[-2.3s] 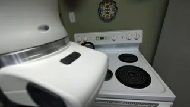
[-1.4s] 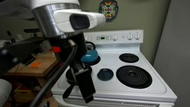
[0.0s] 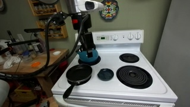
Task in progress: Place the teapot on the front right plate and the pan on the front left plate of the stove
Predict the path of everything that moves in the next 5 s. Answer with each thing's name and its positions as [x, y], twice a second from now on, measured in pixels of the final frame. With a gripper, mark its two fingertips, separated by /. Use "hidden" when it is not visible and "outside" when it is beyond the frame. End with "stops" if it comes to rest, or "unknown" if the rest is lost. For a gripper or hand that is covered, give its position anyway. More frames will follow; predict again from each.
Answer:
gripper: [91, 58]/[86, 52] [86, 43]/[80, 40] [86, 42]/[80, 38] [88, 39]/[82, 36] [87, 38]/[82, 34] [88, 39]/[82, 34] [88, 41]/[83, 36] [89, 45]/[84, 41] [89, 45]/[85, 42] [90, 46]/[87, 43] [90, 46]/[88, 45]

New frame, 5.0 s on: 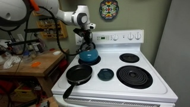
blue teapot: [88, 53] [90, 53] [93, 53] [97, 52] [99, 53] [106, 55] [114, 54] [119, 52] [123, 52] [125, 52] [125, 51]
gripper: [90, 46]/[88, 45] [90, 46]/[90, 46] [93, 45]/[93, 45] [96, 44]/[96, 44] [96, 45]/[96, 45] [105, 47]/[105, 47] [114, 46]/[114, 45] [118, 44]/[118, 44] [122, 43]/[122, 43] [125, 43]/[125, 42] [127, 43]/[127, 42]

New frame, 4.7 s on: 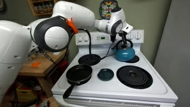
gripper: [125, 43]/[125, 42] [127, 43]/[127, 42] [128, 42]/[128, 39] [126, 41]/[125, 34] [114, 39]/[115, 33] [102, 46]/[103, 40] [97, 60]/[94, 53] [97, 59]/[94, 53] [95, 59]/[89, 54] [90, 66]/[82, 61] [86, 74]/[78, 69]

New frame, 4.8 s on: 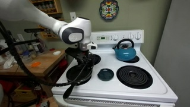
black frying pan: [78, 76] [78, 76] [78, 76] [78, 76] [76, 77] [75, 77] [77, 74] [80, 71] [82, 69] [84, 65] [86, 59]
gripper: [88, 70]/[79, 65] [86, 80]/[77, 74] [84, 84]/[78, 79] [81, 83]/[80, 81] [82, 84]/[79, 80] [81, 83]/[80, 81] [82, 80]/[81, 79] [83, 76]/[83, 76] [86, 74]/[85, 74] [88, 70]/[88, 70] [90, 63]/[90, 62]

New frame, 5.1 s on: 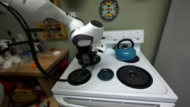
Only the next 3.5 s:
gripper: [90, 62]/[90, 61] [91, 60]/[91, 60] [92, 61]/[91, 61] [93, 61]/[93, 61] [94, 62]/[93, 60] [96, 60]/[92, 55] [92, 51]/[87, 47] [85, 47]/[81, 43]

